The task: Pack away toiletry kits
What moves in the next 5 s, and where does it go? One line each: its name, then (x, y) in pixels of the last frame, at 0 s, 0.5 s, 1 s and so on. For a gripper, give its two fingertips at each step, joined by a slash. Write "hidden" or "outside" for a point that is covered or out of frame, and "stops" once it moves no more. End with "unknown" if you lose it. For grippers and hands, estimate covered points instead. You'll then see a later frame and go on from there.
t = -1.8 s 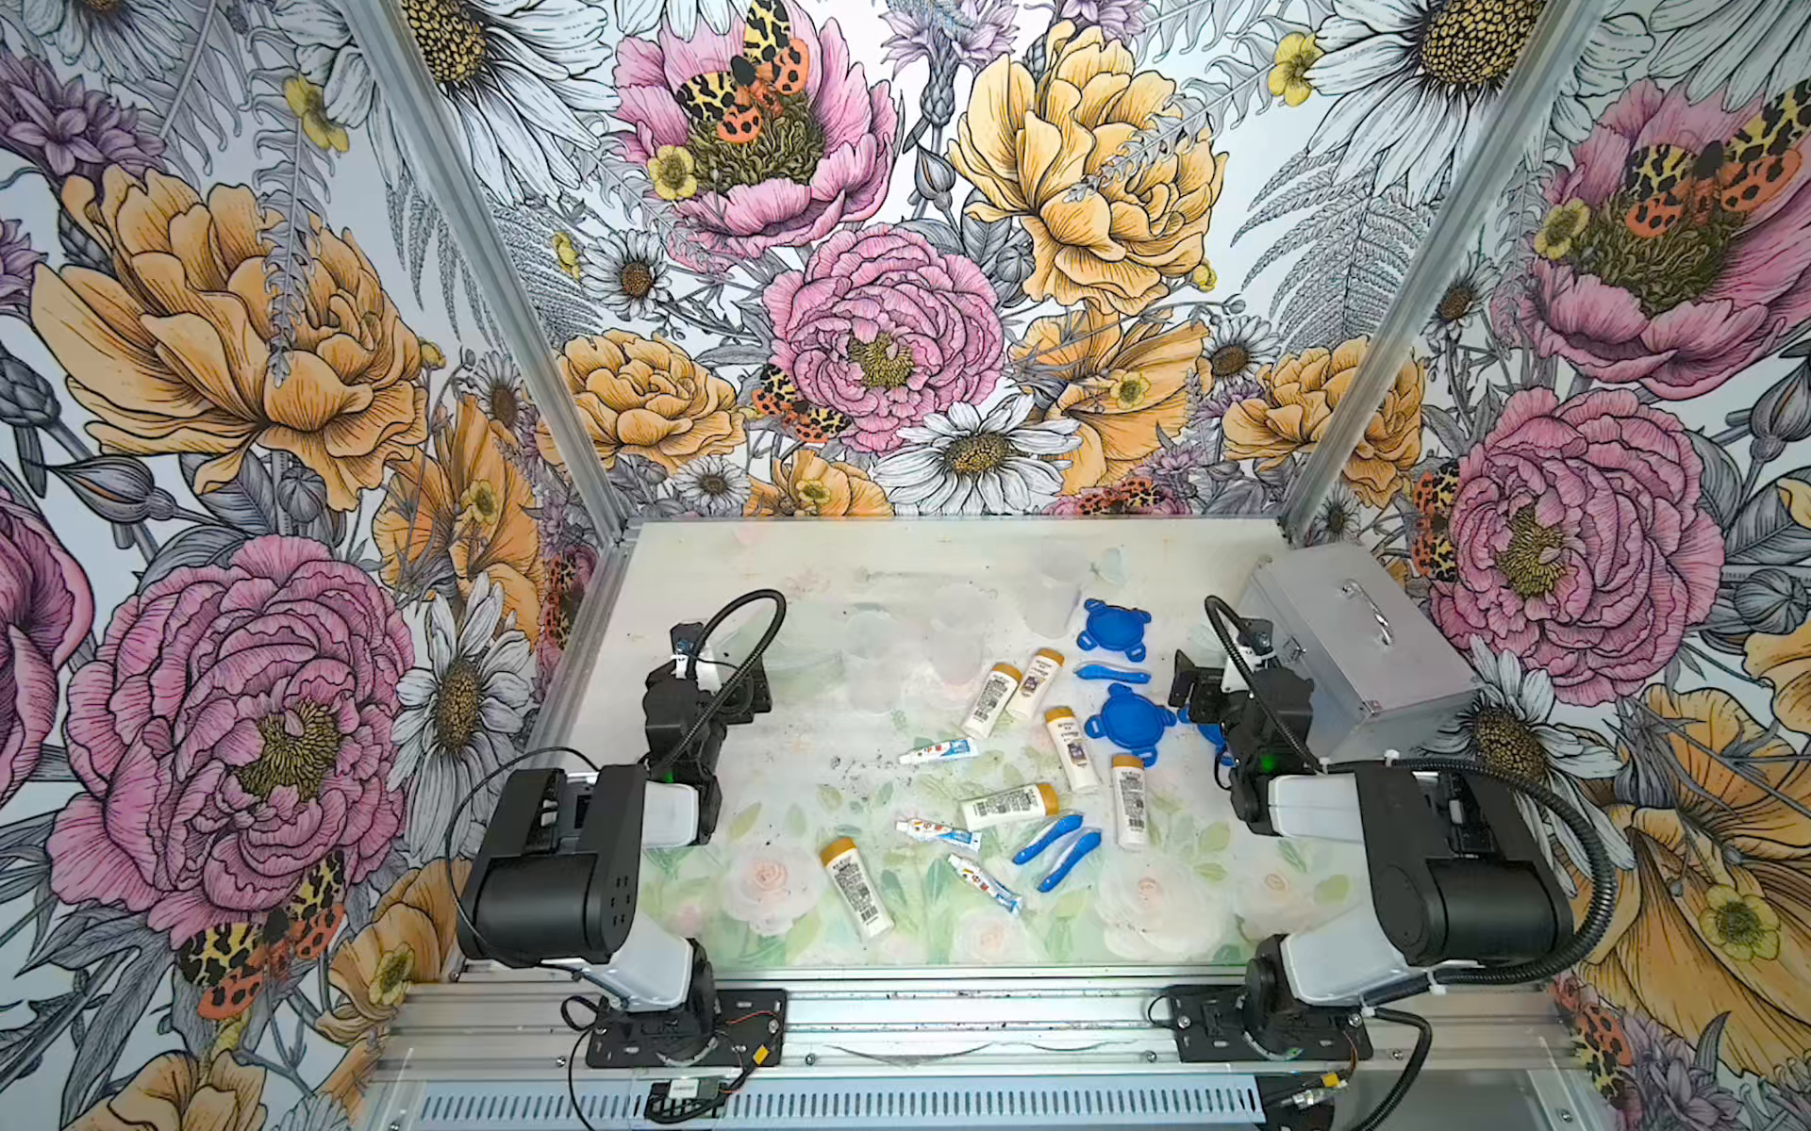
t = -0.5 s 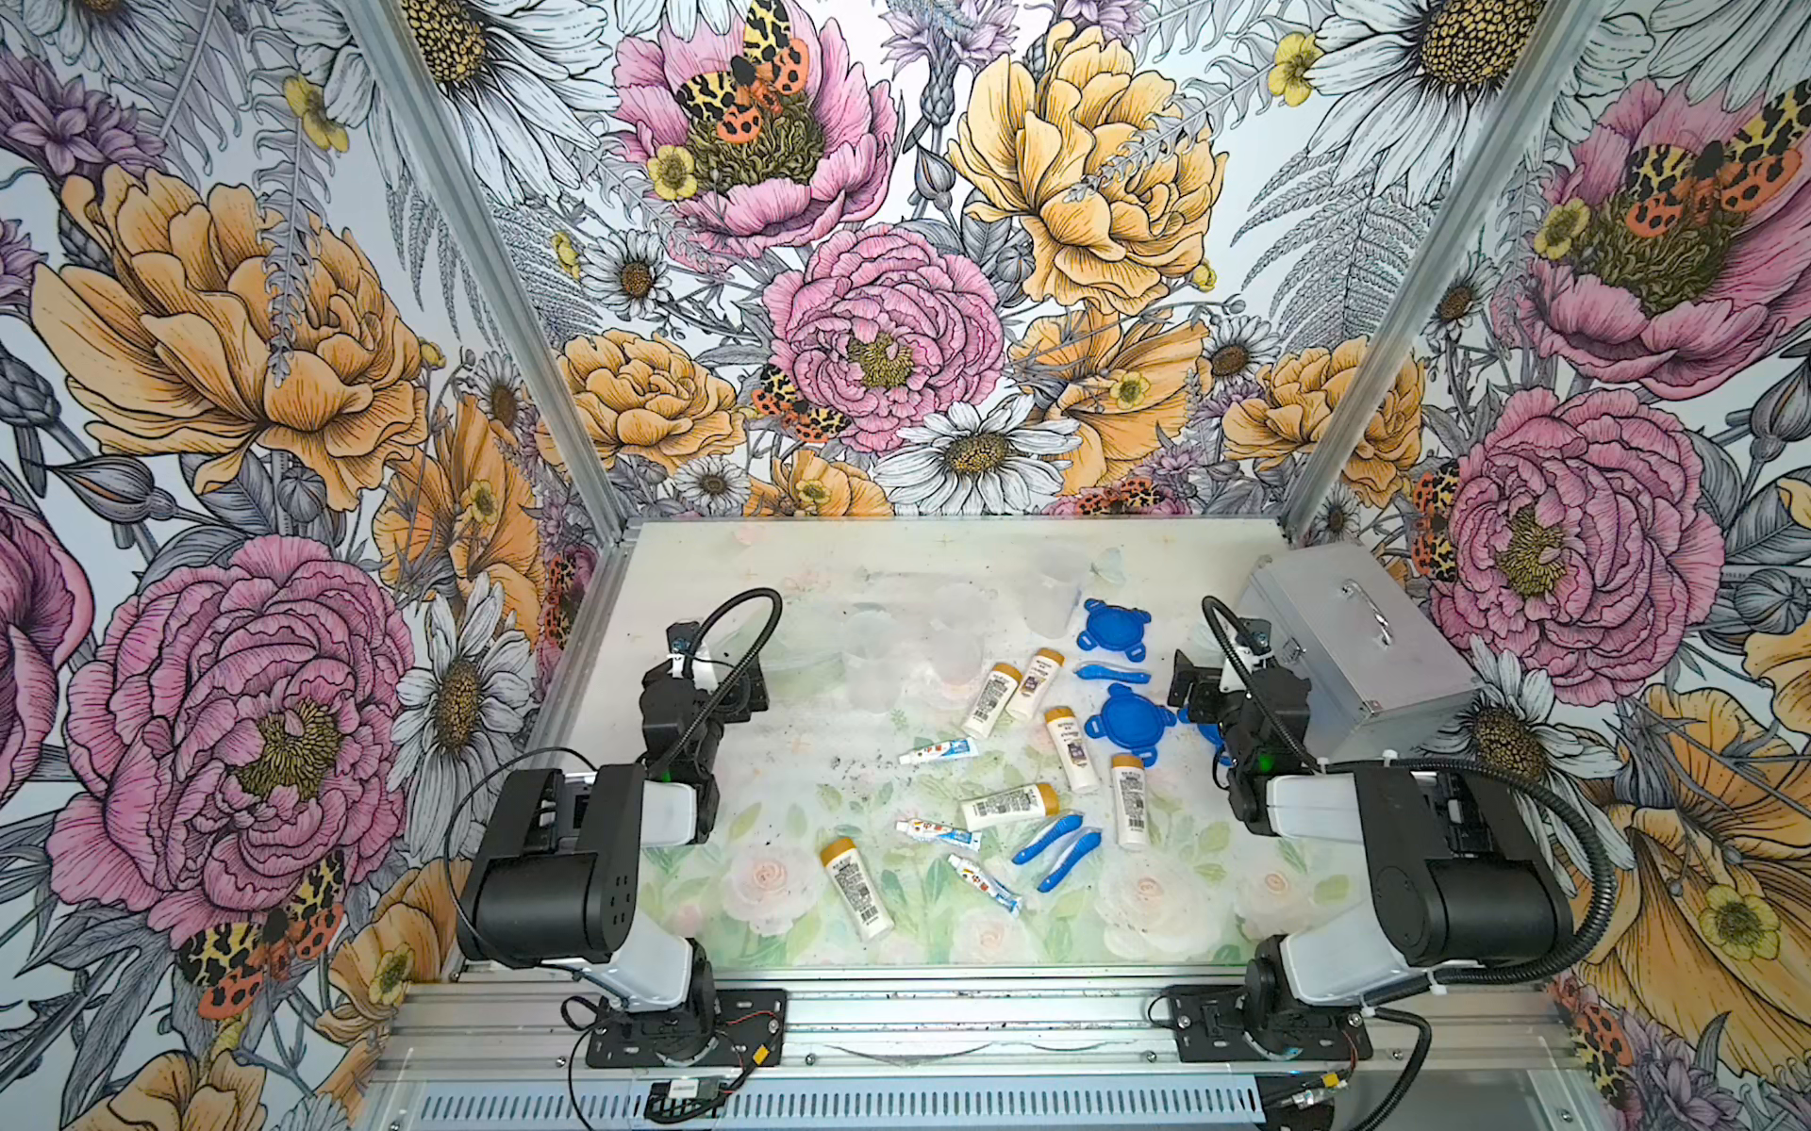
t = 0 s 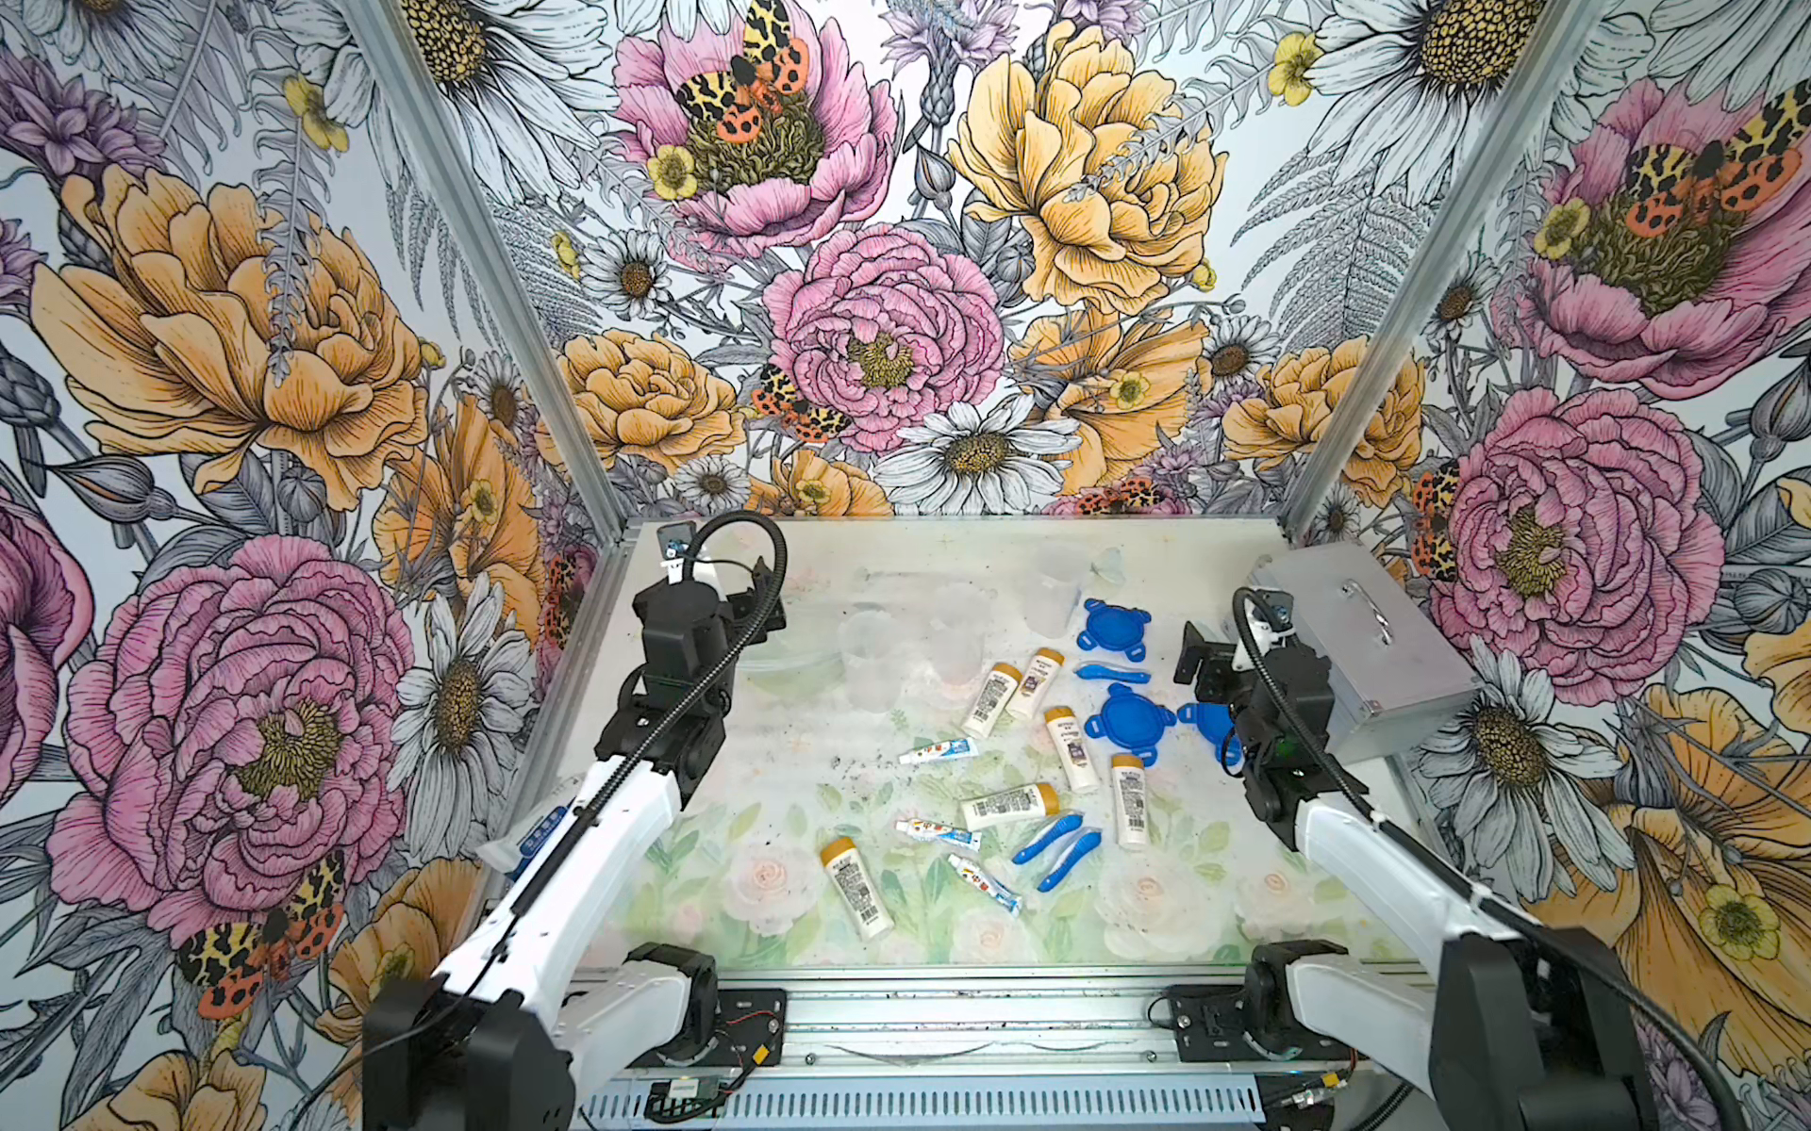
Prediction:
robot's left gripper: (679, 578)/(761, 564) (830, 708)/(906, 708) (855, 782)/(927, 779) (927, 766)/(997, 777) (980, 743)/(1046, 769) (978, 779)/(1039, 817) (974, 784)/(1028, 823) (974, 787)/(1021, 821) (978, 790)/(1017, 819) (974, 800)/(1003, 822) (960, 809)/(980, 823)
robot's right gripper: (1189, 626)/(1267, 634) (1085, 743)/(1157, 729) (1011, 786)/(1071, 759) (1037, 799)/(1098, 783) (1056, 796)/(1119, 788) (1060, 801)/(1124, 795) (1061, 795)/(1125, 786) (1060, 796)/(1124, 787) (1058, 797)/(1122, 787) (1057, 799)/(1119, 789) (1048, 800)/(1105, 793)

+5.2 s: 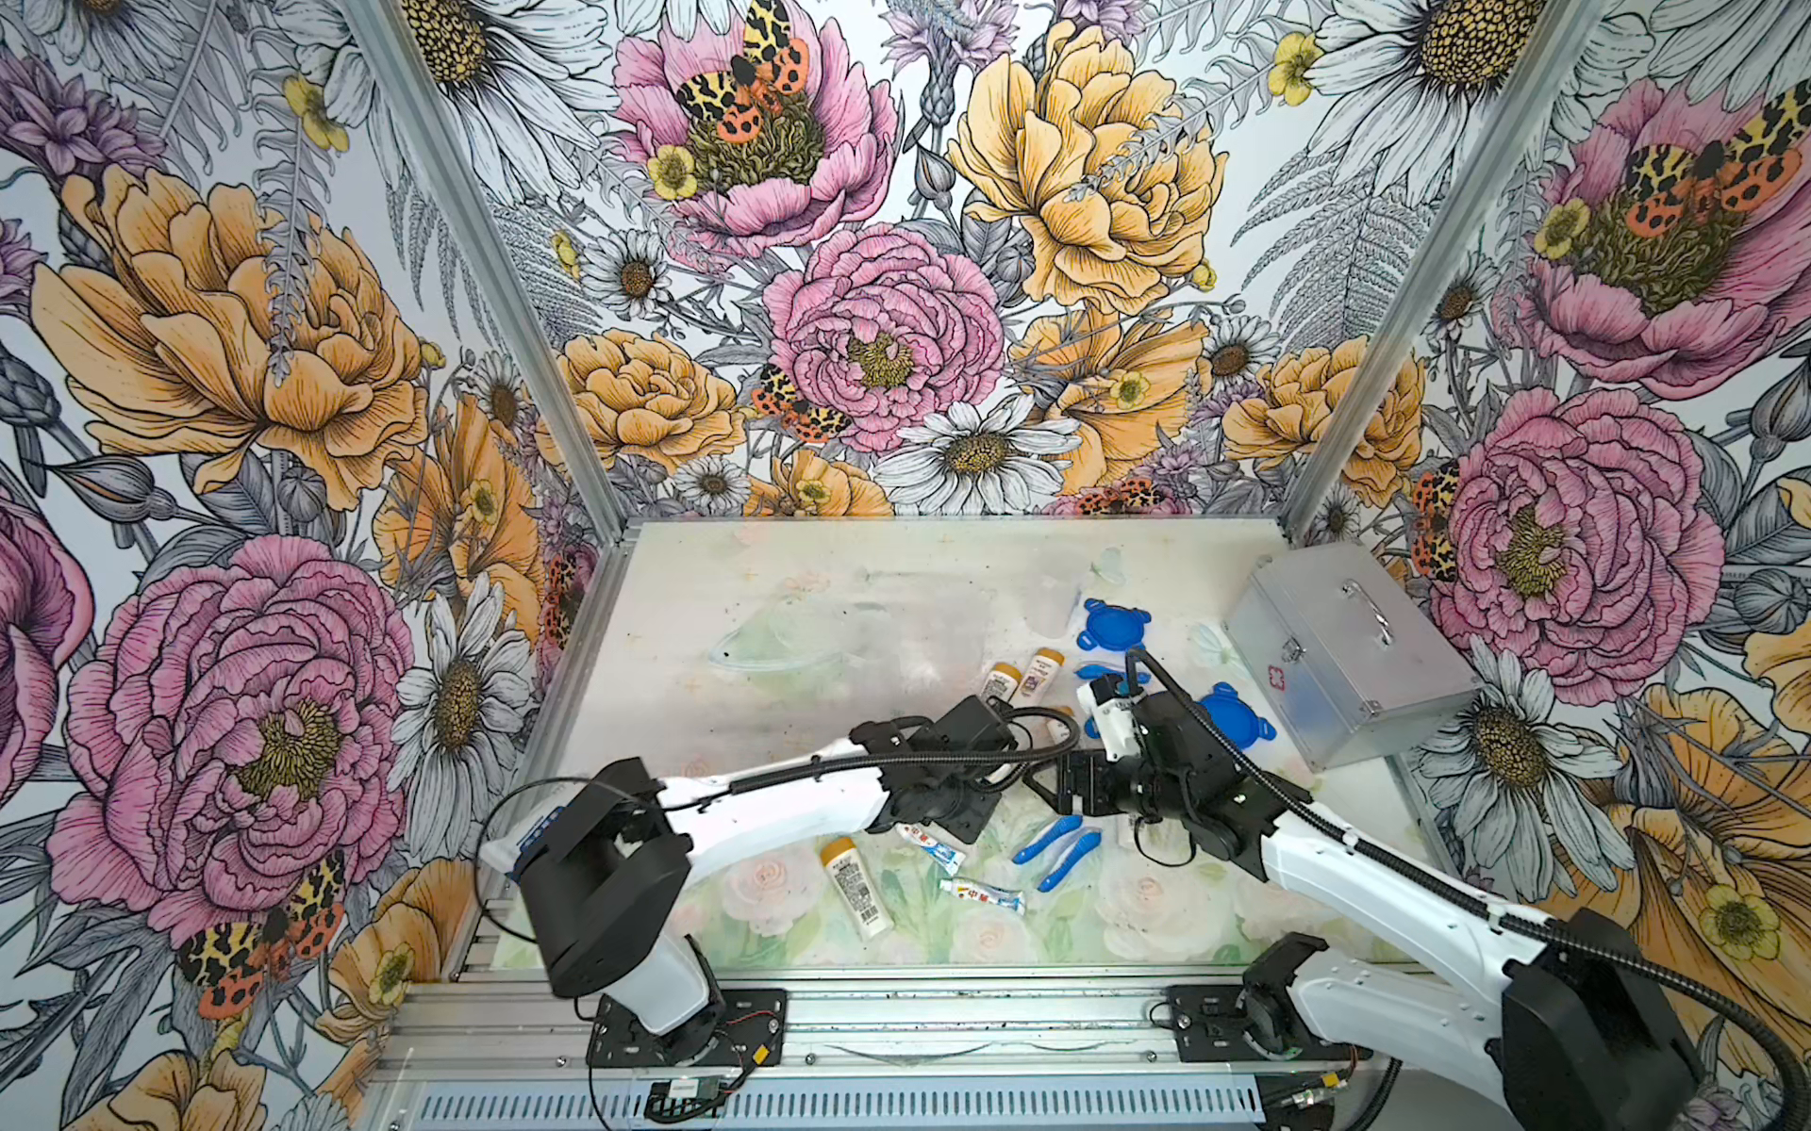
white bottle with orange cap: hidden hidden hidden (963, 663) (956, 600) (956, 615) (956, 630) stops
robot's left gripper: (961, 795)/(982, 809) (953, 786)/(973, 801) (943, 764)/(972, 784) (846, 732)/(915, 739) (818, 746)/(887, 741) (815, 796)/(888, 792) (821, 862)/(898, 858) (811, 862)/(889, 856) (831, 818)/(908, 818) (847, 796)/(922, 798) (864, 751)/(939, 754)
robot's right gripper: (1024, 776)/(1072, 774) (956, 746)/(980, 748) (949, 743)/(957, 744) (955, 608)/(967, 604) (943, 573)/(956, 567) (942, 586)/(955, 580) (939, 599)/(959, 590) (965, 617)/(996, 604) (1046, 733)/(1083, 725) (1052, 753)/(1088, 746) (1053, 762)/(1084, 755)

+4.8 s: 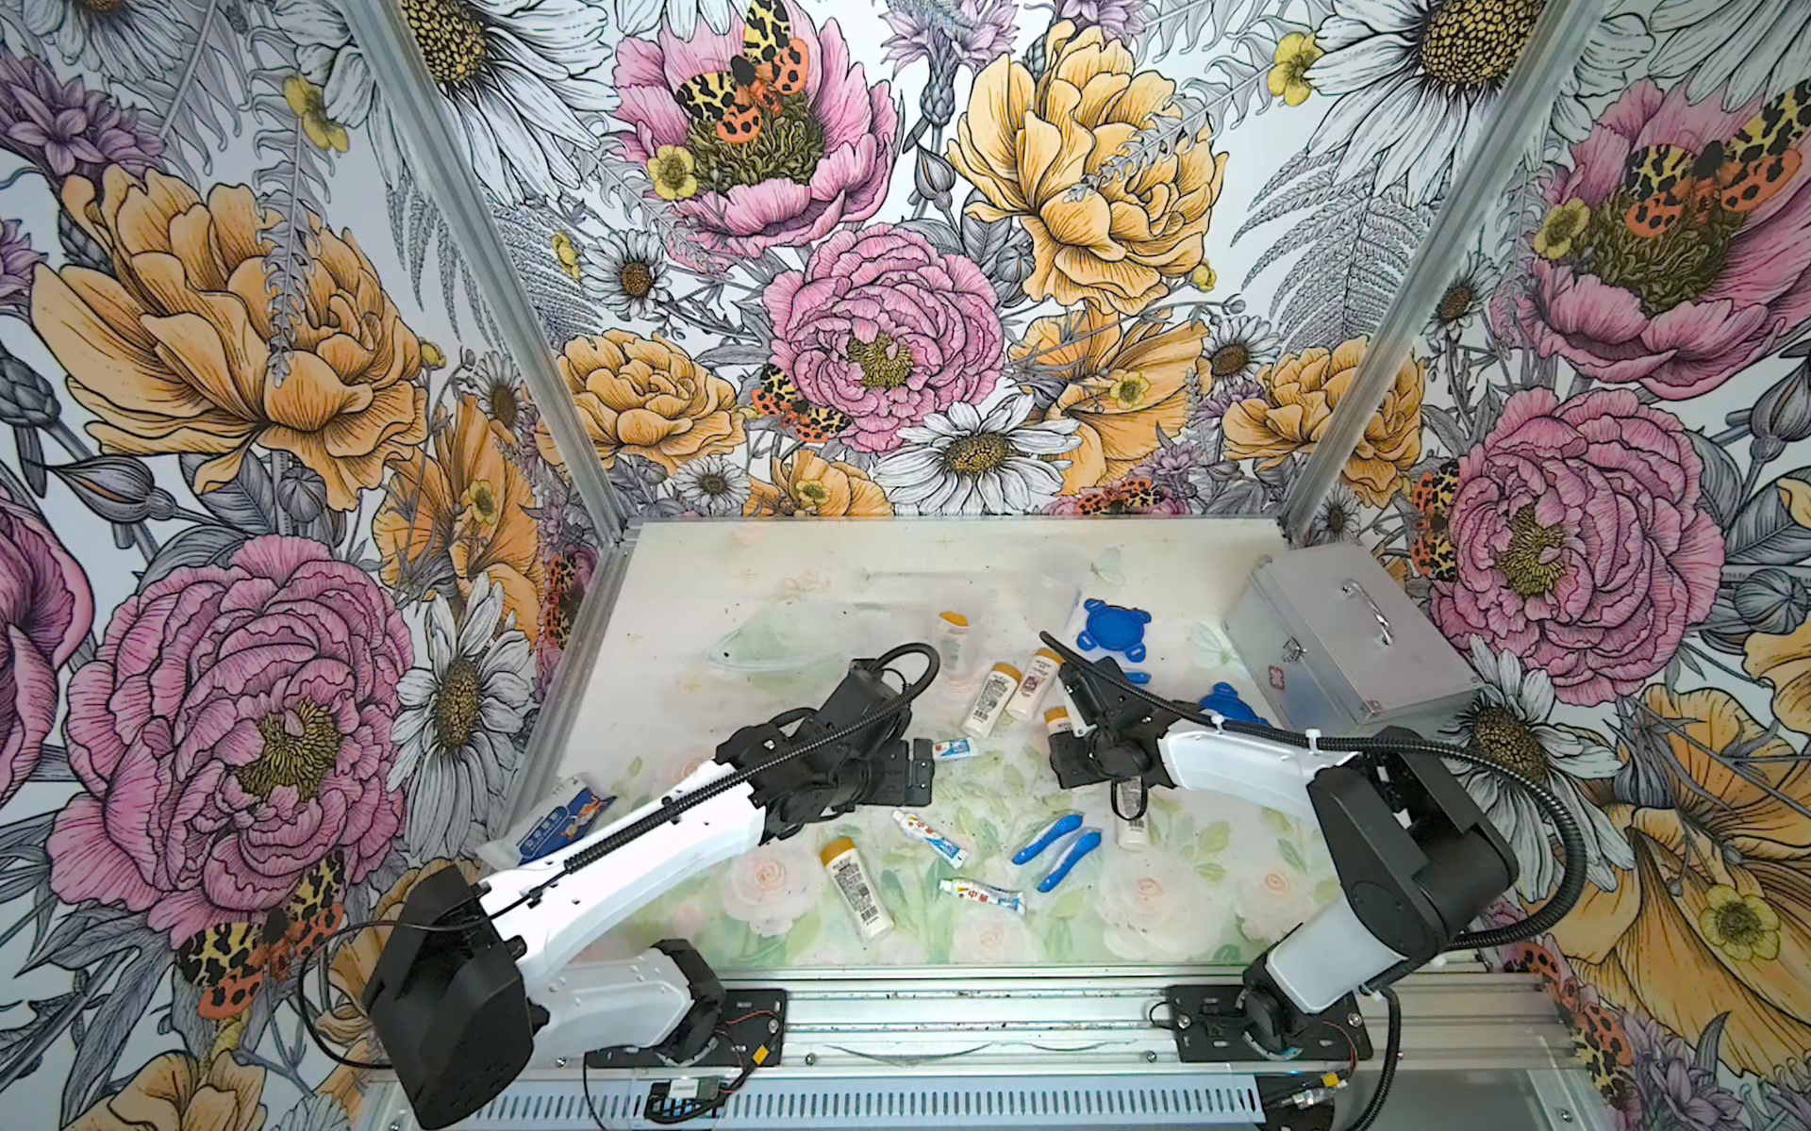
white bottle with orange cap: (1070, 746) (1063, 754) (1047, 749) (1013, 741) (1019, 727) hidden hidden (958, 585) (959, 610) stops
robot's left gripper: (856, 767)/(930, 769) (873, 734)/(944, 732) (945, 702)/(1011, 696) (996, 682)/(1052, 676) (994, 701)/(1035, 700) (1000, 699)/(1017, 699) (959, 583)/(975, 583) (965, 549)/(980, 553) (969, 547)/(984, 551) (966, 567)/(985, 572) (965, 570)/(992, 578)
robot's right gripper: (1053, 763)/(1088, 756) (1053, 762)/(1076, 756) (1036, 770)/(1057, 760) (1005, 761)/(1022, 748) (999, 747)/(1015, 733) (990, 740)/(1005, 725) (1006, 720)/(1049, 693) (1025, 742)/(1071, 723) (1026, 749)/(1073, 731) (1028, 741)/(1075, 724) (1039, 730)/(1086, 716)

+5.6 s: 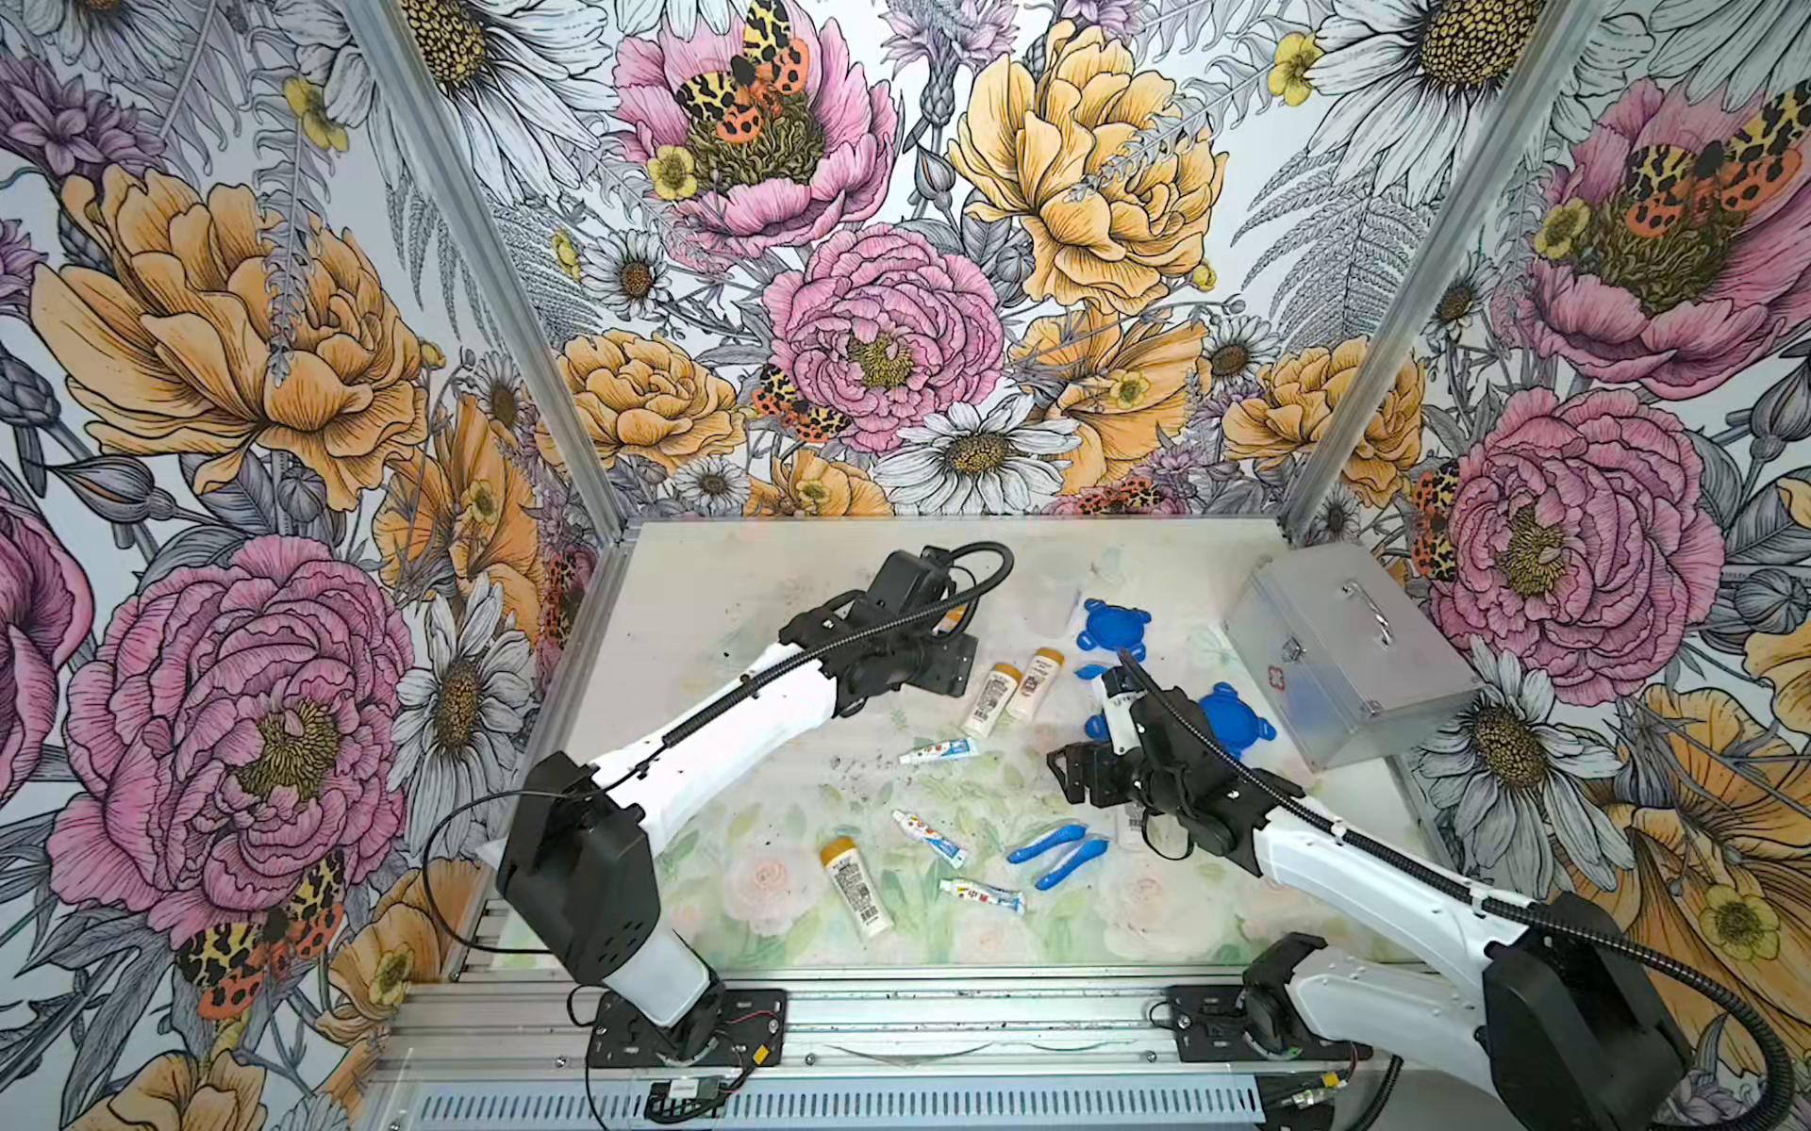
blue folding toothbrush: (1047, 843) (1047, 843) (1047, 843) (1045, 843) (1035, 816) (1018, 750) (993, 710) hidden (1002, 698) (971, 624) (963, 601)
robot's left gripper: (911, 643)/(969, 660) (994, 791)/(1036, 819) (1017, 822)/(1051, 847) (1030, 834)/(1053, 854) (1027, 835)/(1041, 849) (986, 802)/(999, 810) (975, 739)/(988, 746) (992, 742)/(1005, 749) (963, 723)/(1003, 741) (871, 719)/(932, 728) (858, 723)/(918, 729)
robot's right gripper: (1051, 757)/(1107, 749) (1077, 779)/(1135, 782) (1112, 762)/(1170, 779) (1127, 754)/(1183, 775) (1128, 754)/(1182, 775) (1120, 761)/(1172, 780) (1028, 721)/(1068, 728) (974, 702)/(985, 705) (971, 687)/(977, 688) (940, 547)/(949, 545) (942, 561)/(951, 557)

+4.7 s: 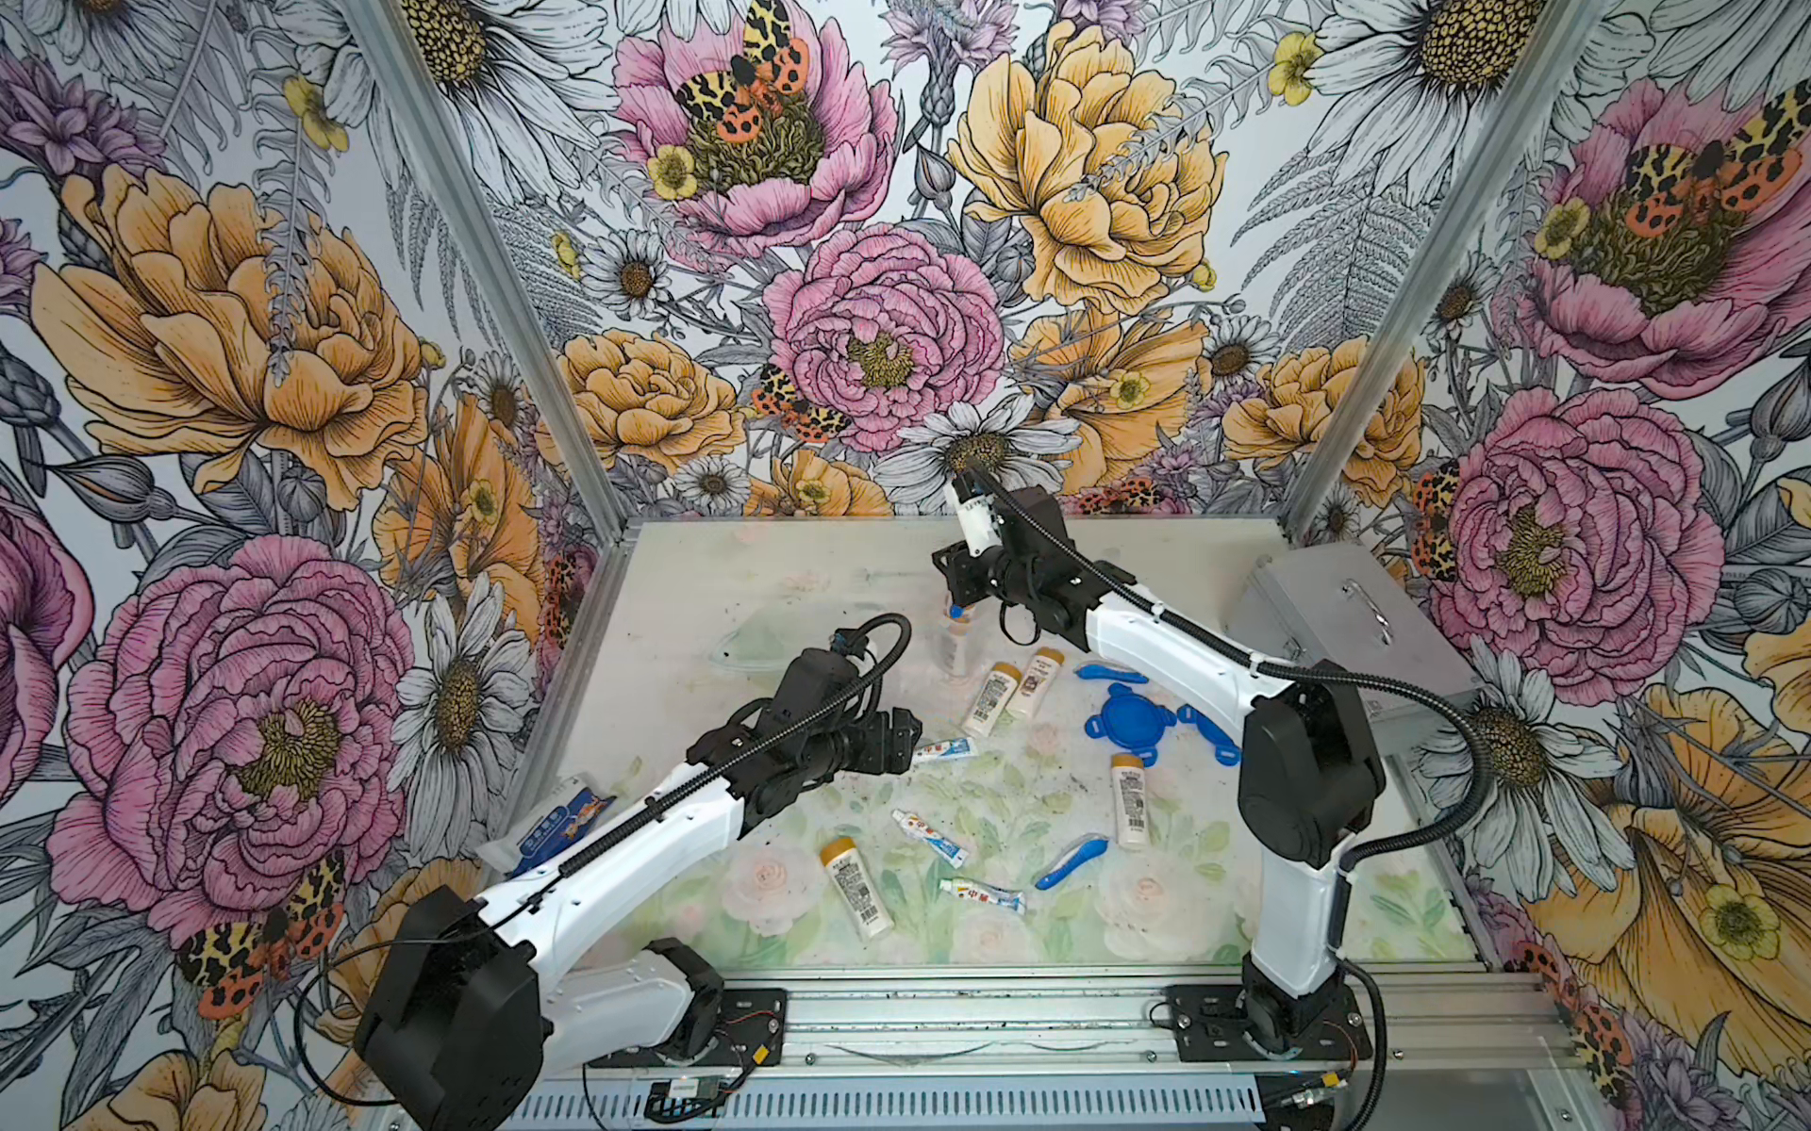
blue folding toothbrush: (959, 594) (965, 605) (967, 624) (970, 642) stops
robot's left gripper: (859, 723)/(920, 730) (859, 727)/(919, 733) (877, 746)/(936, 759) (883, 792)/(946, 811) (897, 840)/(953, 847) (932, 828)/(979, 832) (948, 833)/(988, 847) (928, 827)/(981, 856) (915, 829)/(963, 859) (908, 835)/(957, 869) (934, 819)/(973, 848)
robot's right gripper: (935, 556)/(944, 553) (944, 554)/(953, 550) (949, 562)/(958, 559) (947, 577)/(967, 569) (973, 605)/(1007, 592) (1041, 685)/(1083, 673) (1064, 707)/(1104, 701) (1065, 717)/(1106, 712) stops

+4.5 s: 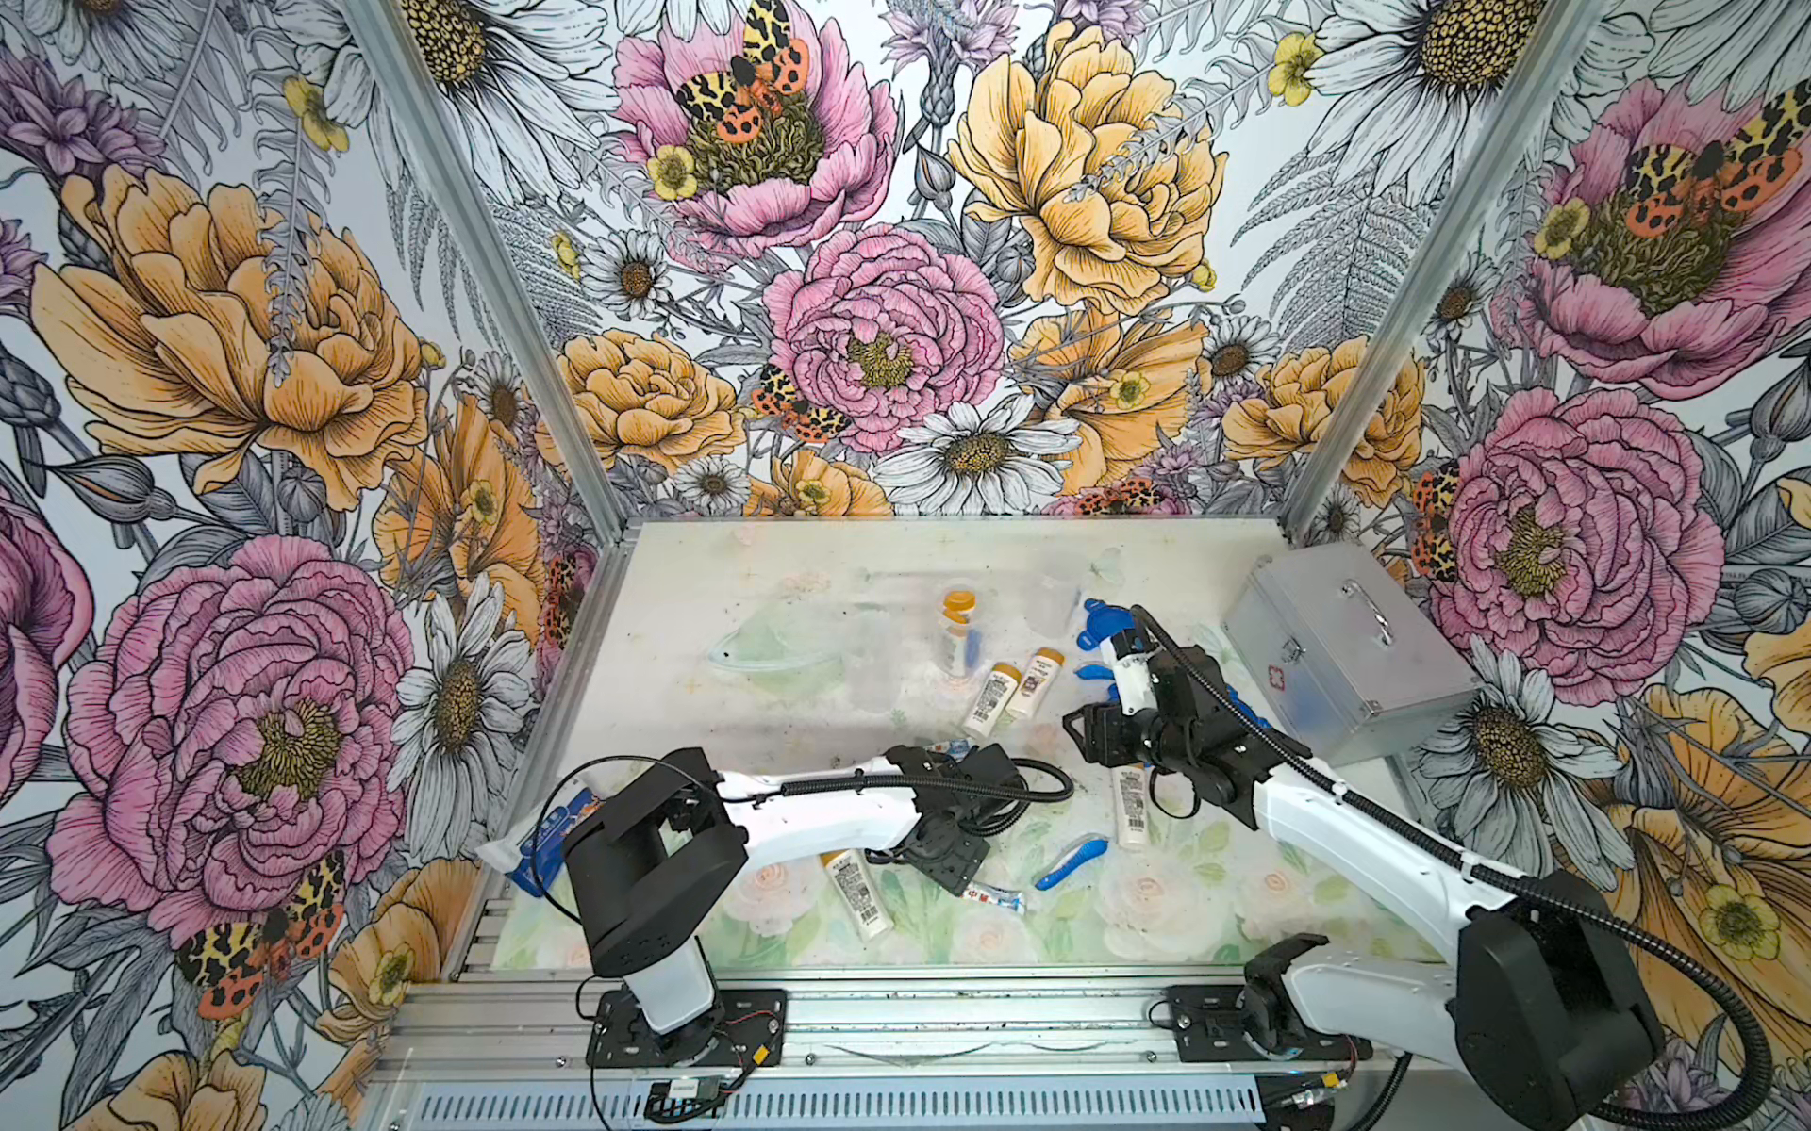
small toothpaste tube: hidden hidden hidden (931, 831) (931, 831) hidden hidden hidden hidden (974, 686) (973, 610)
robot's left gripper: (908, 835)/(957, 869) (934, 819)/(973, 848) (939, 813)/(983, 848) (947, 801)/(992, 839) (949, 829)/(979, 855) (949, 847)/(963, 858) (956, 834)/(958, 835) (971, 818)/(973, 819) (963, 808)/(979, 817) (881, 784)/(936, 795) (882, 795)/(936, 806)
robot's right gripper: (1064, 722)/(1104, 716) (1064, 721)/(1104, 716) (1061, 727)/(1100, 721) (1064, 734)/(1103, 729) (1065, 749)/(1103, 744) (1061, 765)/(1096, 761) (1005, 790)/(1030, 787) (965, 763)/(982, 767) (962, 755)/(965, 756) (966, 624)/(971, 622) (961, 556)/(967, 554)

